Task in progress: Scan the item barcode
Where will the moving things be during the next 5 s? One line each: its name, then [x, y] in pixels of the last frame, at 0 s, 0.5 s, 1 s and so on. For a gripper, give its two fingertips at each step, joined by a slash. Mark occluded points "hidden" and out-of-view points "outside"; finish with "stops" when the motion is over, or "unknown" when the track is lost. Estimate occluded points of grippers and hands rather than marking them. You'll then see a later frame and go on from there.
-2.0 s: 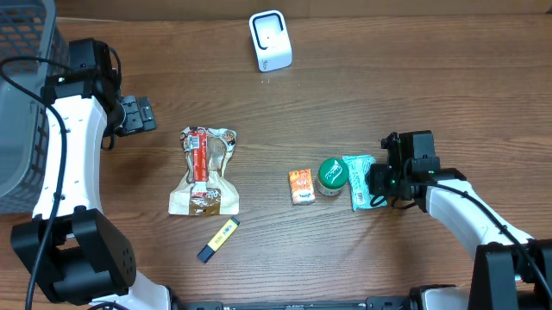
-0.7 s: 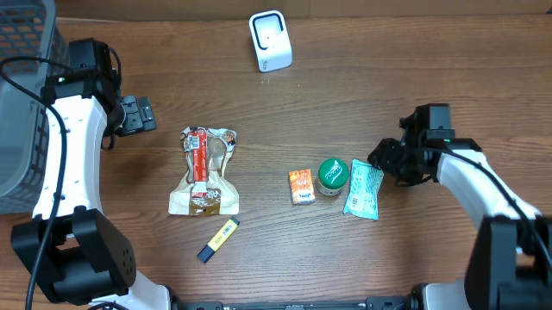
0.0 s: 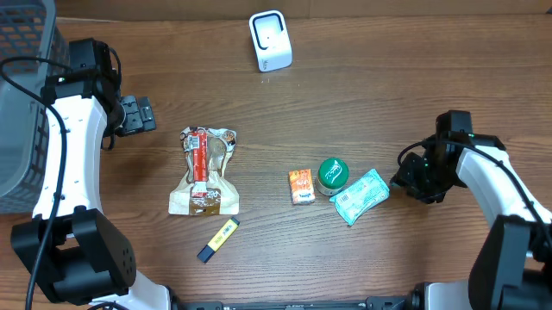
teal wipes packet: [360, 197] [360, 197] [359, 197] [358, 197] [357, 197] [357, 197] [358, 201] [372, 168] [394, 108] [341, 51] [298, 6]
robot's right gripper: [391, 183]/[406, 191] [382, 183]/[397, 192] [370, 185]/[384, 193] [365, 187]/[379, 196] [368, 187]/[384, 196] [370, 188]/[383, 195] [369, 191]/[370, 191] [390, 168]/[391, 169] [411, 97]/[412, 97] [366, 20]/[367, 19] outside

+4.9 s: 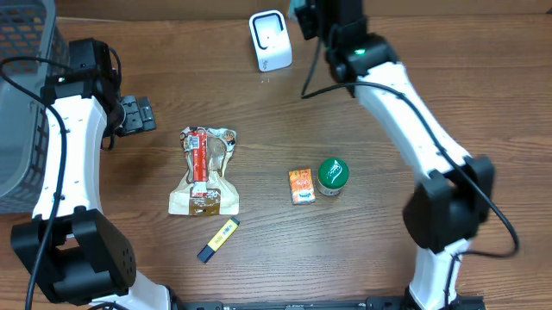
teal wipes packet: [298, 6] hidden hidden hidden hidden [268, 44] hidden hidden [417, 116] [443, 162] [439, 171]
robot's right gripper: outside outside [293, 3]/[294, 2] [268, 17]/[269, 16] [273, 25]/[274, 24] [261, 44]/[262, 43] [260, 42]/[261, 41] [298, 15]/[300, 15] [422, 100]/[424, 100] [451, 147]/[459, 150] [432, 130]/[457, 143]

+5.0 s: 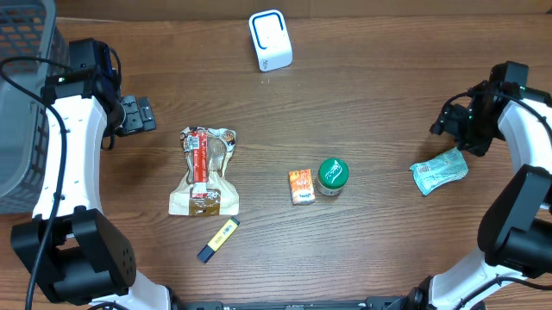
robot's right gripper: [432, 130]/[457, 143] [392, 149]/[411, 159] [396, 169]/[415, 180] [354, 153]/[377, 161] [332, 147]/[362, 153] [313, 162]/[353, 163] [315, 168]/[352, 170] [320, 176]/[349, 177] [324, 175]/[353, 176] stops

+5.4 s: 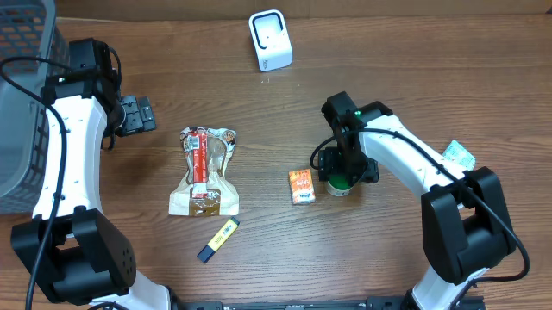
small jar with green lid: [340, 177] [340, 177] [340, 177] [339, 177] [339, 177] [338, 177] [339, 177] [324, 188] [314, 197] [309, 203] [308, 192]
robot's right gripper: [325, 178]/[358, 178] [326, 180]/[359, 179] [324, 177]/[357, 177] [323, 179]/[353, 178] [322, 178]/[353, 178] [321, 181]/[354, 181] [329, 188]/[354, 188] [300, 189]/[325, 194] [290, 206]/[314, 217] [286, 207]/[310, 221] [283, 202]/[306, 218]

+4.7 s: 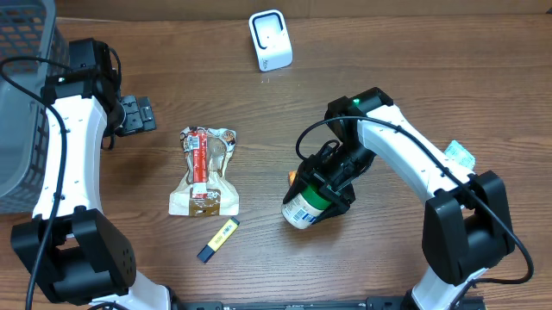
small jar with green lid: [307, 206] [308, 180] [304, 138] [293, 75] [283, 25] [277, 24] [271, 22] [272, 22] [342, 16] [410, 124] [419, 131]
robot's right gripper: [286, 206]/[309, 222] [283, 187]/[306, 198] [291, 154]/[315, 158] [287, 82]/[313, 81] [270, 33]/[295, 25] [262, 12]/[285, 4] [264, 25]/[286, 18] [266, 23]/[289, 16] [341, 29]/[370, 28] [398, 126]/[423, 134] [410, 137]/[447, 153]

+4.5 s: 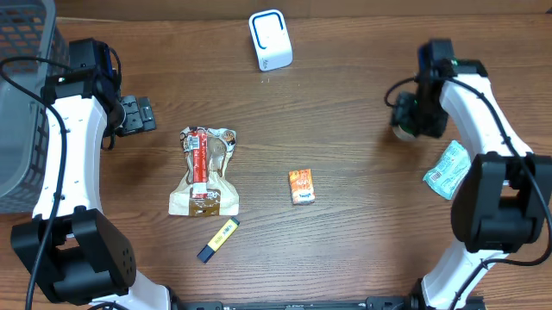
small jar with green lid: [410, 124] [419, 131] [428, 138] [432, 139] [433, 138] [433, 138] [433, 138] [433, 138] [433, 138] [433, 138] hidden
orange tissue pack: [302, 186] [302, 186] [302, 186] [302, 186] [302, 186] [302, 186] [302, 186] [301, 188] [295, 189] [294, 171] [294, 153]
robot's right gripper: [398, 126]/[423, 134] [410, 137]/[447, 153] [417, 110]/[449, 125] [349, 145]/[362, 147] [311, 183]/[320, 182] [307, 185]/[316, 184] [307, 185]/[316, 184] [307, 188]/[315, 187] [302, 188]/[302, 188] [300, 173]/[300, 173] [303, 155]/[303, 155]

